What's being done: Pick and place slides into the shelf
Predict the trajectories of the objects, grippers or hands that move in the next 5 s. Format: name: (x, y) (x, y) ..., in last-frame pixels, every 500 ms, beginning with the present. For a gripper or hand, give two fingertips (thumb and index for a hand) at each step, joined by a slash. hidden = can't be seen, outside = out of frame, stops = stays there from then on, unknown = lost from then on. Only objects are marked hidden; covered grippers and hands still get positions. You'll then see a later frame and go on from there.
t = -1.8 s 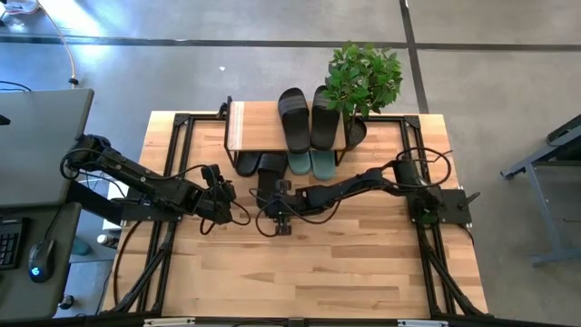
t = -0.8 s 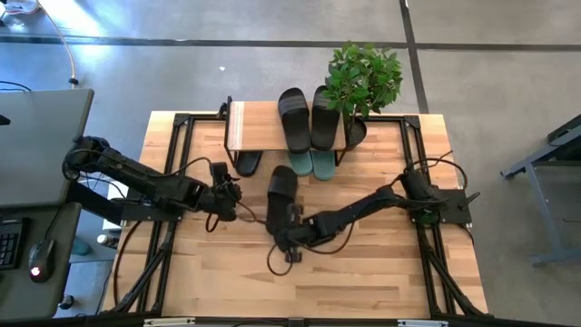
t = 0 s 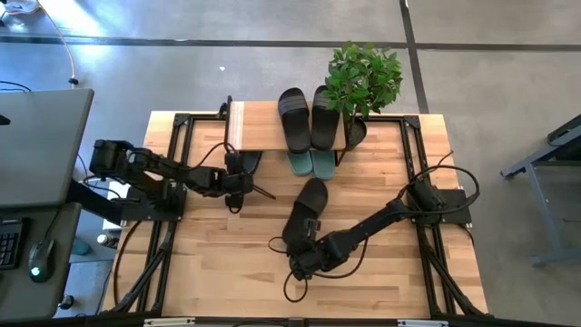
black slide sandal: (304, 213) (304, 213) (304, 213) (304, 216) (300, 221) (287, 219) (283, 213) (283, 213) (283, 213) (279, 202) (276, 191)
robot's left gripper: (245, 171)/(245, 181) (245, 168)/(245, 176) (246, 176)/(246, 178) (247, 178)/(248, 180) (244, 177)/(245, 179) (243, 177)/(245, 179) (242, 175)/(246, 182) (244, 176)/(250, 188) (245, 177)/(251, 190) (249, 181)/(254, 195) (237, 178)/(243, 193)
robot's right gripper: (295, 244)/(295, 244) (295, 245)/(295, 245) (295, 244)/(295, 244) (298, 247)/(298, 247) (293, 255)/(293, 255) (283, 252)/(283, 252) (282, 248)/(282, 248) (282, 248)/(282, 248) (283, 248)/(283, 248) (282, 249)/(282, 249) (276, 233)/(276, 233)

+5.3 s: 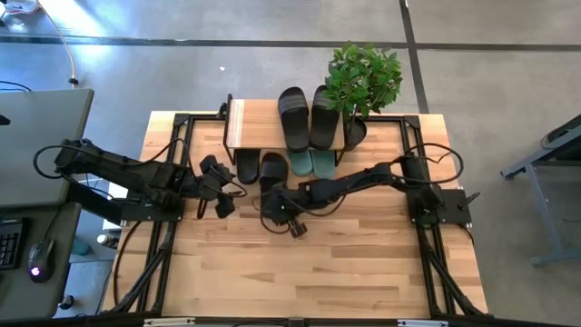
black slide sandal: (273, 184) (271, 172) (271, 170) (271, 170) (271, 172) (271, 172) (271, 172) (271, 171) (271, 168) (271, 162) (271, 155)
robot's left gripper: (236, 177)/(242, 192) (236, 176)/(242, 191) (236, 176)/(242, 191) (236, 177)/(242, 192) (236, 177)/(242, 192) (236, 178)/(242, 193) (240, 189)/(242, 205) (260, 214)/(258, 226) (274, 215)/(274, 216) (273, 195)/(274, 195) (272, 183)/(272, 183)
robot's right gripper: (276, 217)/(276, 217) (276, 199)/(276, 199) (277, 195)/(277, 195) (278, 199)/(278, 196) (278, 203)/(279, 195) (283, 205)/(284, 199) (295, 204)/(295, 203) (313, 202)/(313, 202) (324, 204)/(324, 204) (335, 202)/(335, 202) (342, 202)/(342, 202)

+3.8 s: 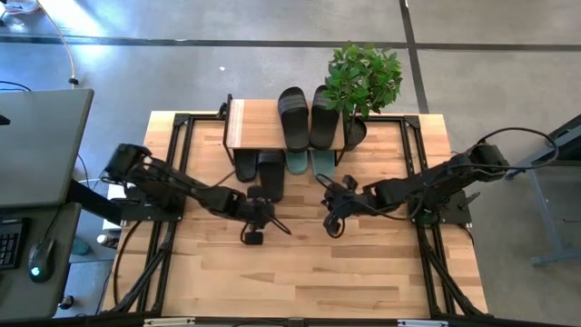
black slide sandal: (271, 171) (271, 164) (271, 158) (271, 154) stops
robot's left gripper: (270, 216)/(269, 221) (273, 201)/(274, 202) (272, 186)/(272, 186) (273, 184)/(273, 184) (275, 180)/(276, 180) (275, 191)/(275, 192) (276, 207)/(277, 207) (265, 206)/(265, 206) stops
robot's right gripper: (320, 203)/(320, 203) (330, 204)/(330, 204) (341, 201)/(341, 201) (342, 202)/(342, 202) (342, 203)/(342, 203) (340, 207)/(340, 207) (335, 195)/(335, 195) (328, 185)/(328, 185) (325, 180)/(325, 180) (324, 179)/(324, 179) (323, 184)/(323, 184)

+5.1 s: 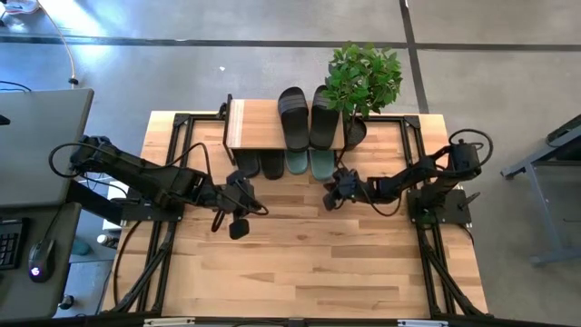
robot's left gripper: (261, 208)/(261, 208) (234, 198)/(234, 199) (243, 194)/(243, 194) (250, 189)/(250, 189) (252, 183)/(252, 183) (248, 175)/(248, 175) (253, 178)/(253, 178) (255, 185)/(255, 186) (259, 196)/(259, 196) (267, 213)/(267, 215) (278, 188)/(277, 189)
robot's right gripper: (323, 185)/(323, 185) (321, 189)/(321, 189) (329, 183)/(329, 183) (331, 183)/(331, 183) (331, 183)/(331, 183) (332, 183)/(332, 183) (332, 184)/(332, 184) (333, 184)/(333, 184) (333, 186)/(333, 186) (332, 191)/(332, 191) (340, 176)/(340, 176)

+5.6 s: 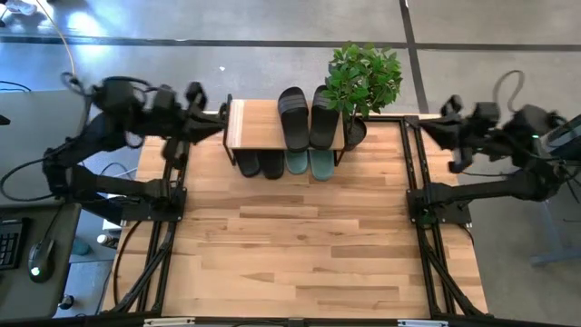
robot's left gripper: (232, 127)/(232, 127) (198, 127)/(198, 127) (182, 135)/(181, 136) (175, 142)/(175, 142) (179, 147)/(179, 147) (194, 152)/(194, 152) (217, 164)/(217, 164) (227, 172)/(227, 172) (226, 164)/(226, 164) stops
robot's right gripper: (410, 123)/(410, 123) (423, 126)/(423, 126) (428, 136)/(428, 136) (425, 137)/(425, 137) (404, 146)/(404, 146) (392, 153)/(392, 153) (383, 157)/(383, 157) (366, 172)/(366, 172) (368, 165)/(368, 164) stops

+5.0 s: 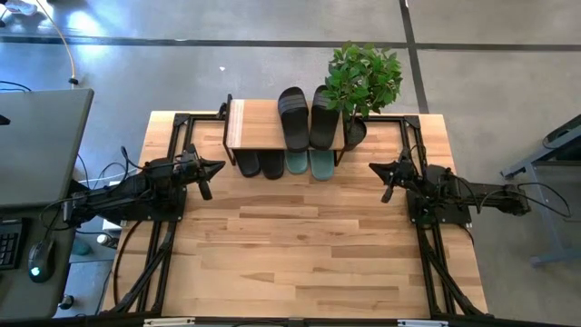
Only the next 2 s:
human hand: outside outside outside (14, 273)/(31, 255) (25, 259)/(39, 240)

